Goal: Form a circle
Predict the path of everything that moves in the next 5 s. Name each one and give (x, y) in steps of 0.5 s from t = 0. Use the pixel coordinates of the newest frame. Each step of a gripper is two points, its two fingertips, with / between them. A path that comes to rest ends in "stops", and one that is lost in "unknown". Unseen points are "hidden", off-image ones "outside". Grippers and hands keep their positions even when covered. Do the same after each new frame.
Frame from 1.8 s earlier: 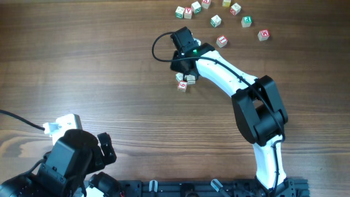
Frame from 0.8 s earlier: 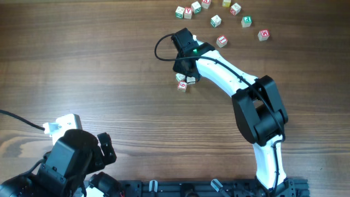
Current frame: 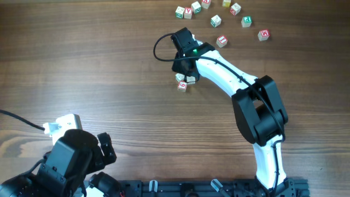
robot's right gripper: (184, 69)/(184, 69) (182, 68)/(182, 68) (187, 68)/(187, 68) (183, 69)/(183, 69) (188, 67)/(189, 67) (184, 75)/(184, 75) (185, 79)/(186, 79) (187, 78)/(187, 78) (187, 78)/(187, 78) (186, 78)/(186, 78) (188, 81)/(188, 81)

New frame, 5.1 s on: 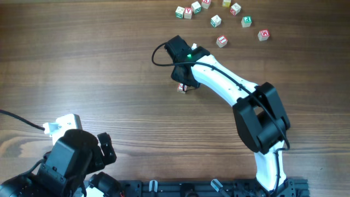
robot's right gripper: (187, 79)/(187, 79) (198, 75)/(199, 75) (207, 76)/(207, 76) (203, 78)/(203, 78) (206, 78)/(206, 78) (202, 77)/(202, 77) (200, 76)/(201, 76) stops

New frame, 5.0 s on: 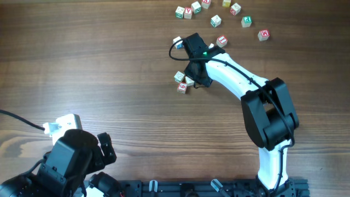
robot's right gripper: (199, 77)/(199, 77) (202, 76)/(203, 76) (202, 81)/(202, 81) (200, 81)/(201, 81) (199, 81)/(199, 81) (201, 83)/(201, 83) (200, 61)/(201, 62) (174, 54)/(174, 54) (173, 62)/(174, 62) (175, 68)/(176, 68) (176, 68)/(176, 68)

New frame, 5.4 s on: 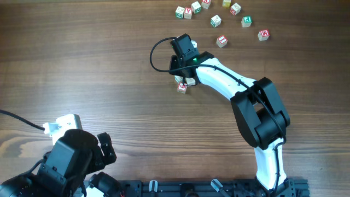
robot's right gripper: (179, 68)/(179, 68) (177, 65)/(177, 65) (174, 67)/(174, 67) (172, 72)/(173, 72) (173, 73)/(173, 73) (173, 73)/(173, 73) (173, 73)/(173, 73) (173, 73)/(173, 73) (179, 61)/(180, 61) (188, 65)/(188, 65) (187, 67)/(187, 67)

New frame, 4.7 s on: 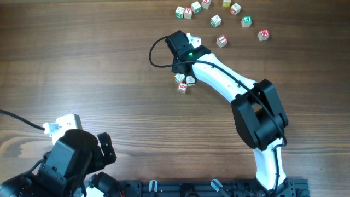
robot's right gripper: (187, 66)/(187, 66) (189, 69)/(189, 69) (191, 72)/(191, 72) (192, 73)/(192, 73) (193, 73)/(193, 73) (205, 60)/(205, 60) (234, 52)/(265, 68) (287, 82)/(323, 104) (283, 89)/(318, 91) (267, 97)/(292, 103) (267, 97)/(292, 103)

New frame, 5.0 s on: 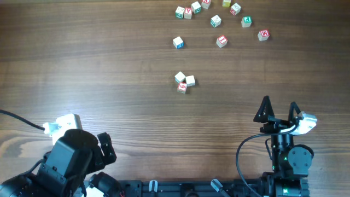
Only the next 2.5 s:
robot's left gripper: (74, 147)/(110, 136) (85, 112)/(111, 100) (90, 106)/(118, 101) stops

